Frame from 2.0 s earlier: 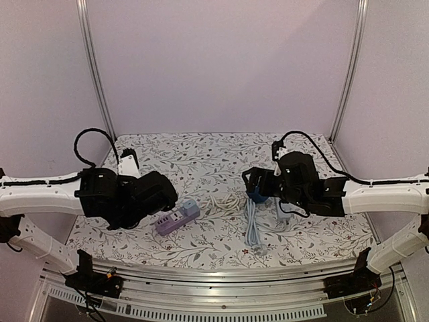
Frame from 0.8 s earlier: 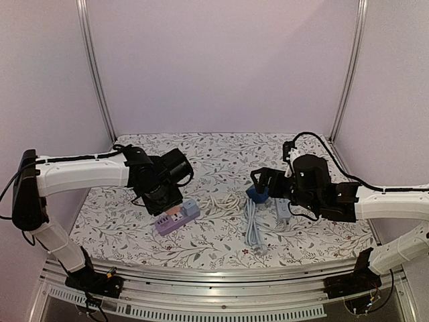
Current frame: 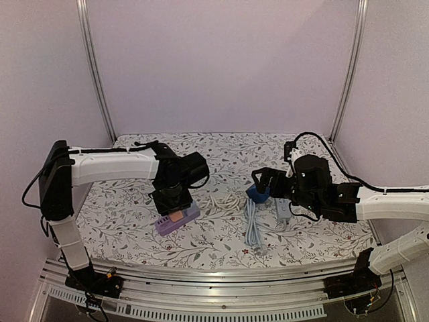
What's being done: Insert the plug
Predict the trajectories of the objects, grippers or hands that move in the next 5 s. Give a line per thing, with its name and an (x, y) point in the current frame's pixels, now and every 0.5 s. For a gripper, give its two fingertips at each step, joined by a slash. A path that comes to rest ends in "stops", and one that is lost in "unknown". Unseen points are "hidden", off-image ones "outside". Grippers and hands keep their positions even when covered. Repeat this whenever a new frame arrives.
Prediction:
robot's left gripper: (167, 213)/(179, 209) (169, 211)/(181, 208) (169, 210)/(181, 207) (169, 212)/(181, 209) (169, 215)/(181, 212) (168, 216)/(181, 213) (168, 215)/(181, 212) (159, 215)/(188, 212) (154, 192)/(184, 188) (161, 187)/(189, 189) (170, 190)/(199, 193)

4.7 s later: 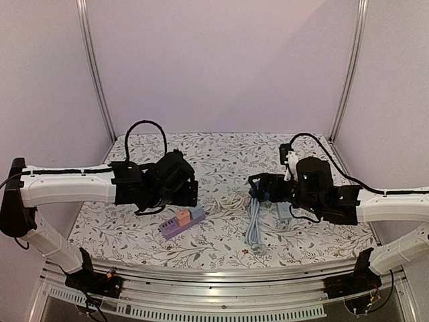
dark blue cube plug: (261, 191) (261, 191) (261, 191) (261, 191) (261, 191) (261, 191) (261, 191) (262, 184) (271, 172) (288, 170) (296, 176)
grey-blue bundled cable: (253, 227) (253, 227) (253, 227) (253, 227) (253, 227) (253, 227) (253, 227) (253, 227) (253, 227) (251, 228) (236, 236)
robot's left gripper: (168, 189)/(196, 192) (170, 187)/(199, 190) (168, 191)/(197, 197) (201, 205)/(228, 217) (219, 219)/(243, 230) (224, 222)/(247, 233) (233, 226)/(254, 236) (243, 225)/(262, 234) (251, 230)/(258, 233) (246, 232)/(249, 233) (230, 241)/(233, 242)
robot's right gripper: (250, 178)/(273, 179) (255, 174)/(277, 180) (259, 178)/(279, 191) (259, 179)/(278, 193) (257, 179)/(275, 194) (254, 181)/(272, 195) (256, 184)/(268, 193) (257, 179)/(269, 187) (268, 163)/(281, 171) (285, 164)/(298, 172) (293, 171)/(307, 179)

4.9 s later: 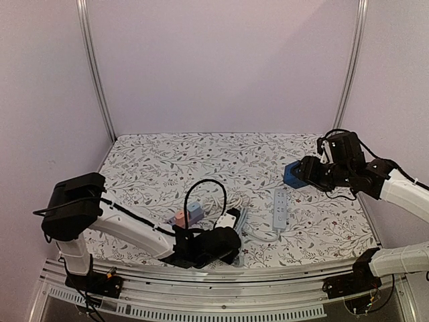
dark blue cube plug: (296, 174) (301, 184) (303, 194) (296, 201) (287, 200) (292, 191) (309, 178) (315, 176) (314, 172) (306, 159) (290, 165)
grey-blue power strip: (280, 209) (277, 212) (277, 212) (277, 212) (277, 212) (277, 212) (277, 212) hidden (281, 213) (264, 222) (261, 230)
grey-blue bundled cable: (237, 235) (231, 239) (230, 240) (230, 240) (230, 240) (230, 240) (230, 240) (230, 240) (222, 236) (202, 233) (199, 231)
robot's left gripper: (232, 240)/(235, 241) (224, 243)/(226, 245) (208, 243)/(231, 256) (206, 236)/(232, 250) (198, 225)/(225, 239) (220, 223)/(247, 240) (266, 211)/(291, 227) (266, 212)/(287, 225) (269, 219)/(279, 226) (245, 228)/(254, 237) (241, 234)/(248, 244)
robot's right gripper: (292, 170)/(306, 177) (297, 180)/(312, 186) (297, 189)/(312, 195) (289, 196)/(305, 202) (278, 197)/(295, 200) (284, 191)/(301, 193) (306, 175)/(323, 180) (313, 171)/(327, 177) (312, 170)/(326, 176) (304, 157)/(317, 162) (286, 164)/(300, 165)

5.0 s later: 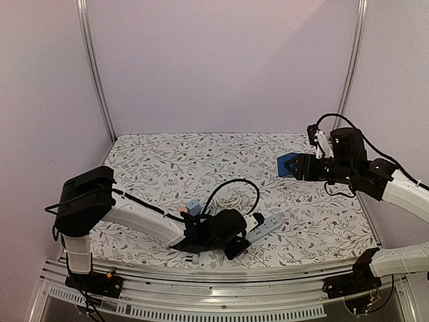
dark blue cube plug: (290, 165) (276, 166) (268, 186) (273, 203) (266, 214) (258, 232) (254, 239) (249, 237) stops
grey-blue power strip: (261, 230) (257, 233) (253, 235) (252, 235) (250, 238) (250, 242) (249, 245) stops
robot's left gripper: (241, 234)/(248, 244) (236, 235)/(242, 247) (230, 234)/(241, 254) (228, 239)/(234, 252) (226, 241)/(229, 253) (225, 245)/(226, 257) (223, 241)/(225, 261) (216, 238)/(219, 265) (216, 238)/(219, 264) stops
robot's right gripper: (286, 164)/(300, 165) (274, 167)/(287, 164) (264, 187)/(276, 179) (271, 210)/(277, 194) (267, 225)/(264, 205) (263, 245)/(256, 225) (258, 248)/(251, 230) (254, 245)/(246, 227) stops

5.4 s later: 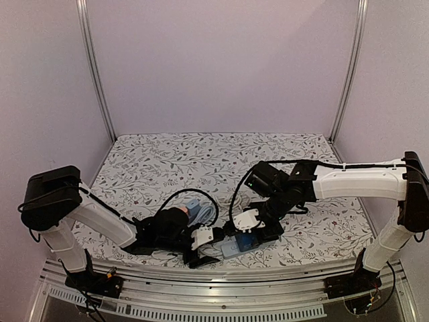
dark blue cube plug: (247, 239) (247, 239) (247, 239) (247, 240) (247, 240) (247, 240) (246, 240) (248, 239) (250, 238) (257, 234) (277, 211)
grey-blue power strip: (249, 246) (249, 246) (249, 246) (249, 246) (249, 246) (249, 246) (249, 246) (249, 245) (251, 244) (258, 240) (276, 218)
grey-blue bundled cable: (195, 228) (195, 228) (195, 228) (195, 228) (195, 228) (195, 228) (195, 228) (195, 228) (195, 228) (197, 229) (207, 232)
robot's left gripper: (215, 238)/(218, 261) (215, 238)/(218, 260) (215, 238)/(218, 260) (215, 238)/(218, 259) (213, 236)/(218, 257) (213, 235)/(218, 255) (212, 236)/(218, 255) (214, 238)/(219, 257) (230, 242)/(235, 260) (236, 243)/(240, 253) (260, 222)/(268, 230)
robot's right gripper: (253, 246)/(245, 228) (253, 248)/(245, 230) (251, 248)/(243, 231) (250, 250)/(242, 233) (249, 250)/(242, 233) (250, 249)/(242, 231) (245, 247)/(236, 218) (250, 238)/(246, 204) (248, 209)/(259, 174) (255, 182)/(280, 161) (266, 158)/(296, 152)

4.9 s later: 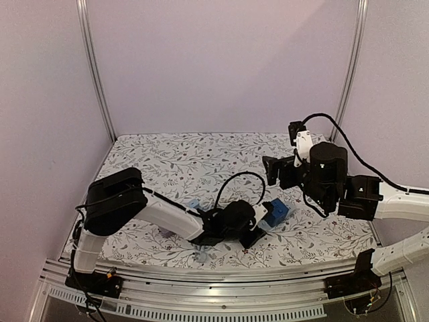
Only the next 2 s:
dark blue cube plug: (276, 212) (287, 204) stops
grey-blue power strip: (274, 219) (285, 211) stops
grey-blue bundled cable: (204, 232) (228, 234) stops
robot's left gripper: (257, 224)/(264, 232) (271, 217)/(282, 225) (256, 198)/(280, 214) (216, 186)/(243, 201) (196, 181)/(225, 194)
robot's right gripper: (263, 158)/(293, 152) (276, 156)/(305, 158) (280, 149)/(307, 151) (283, 142)/(308, 141) (280, 148)/(305, 144)

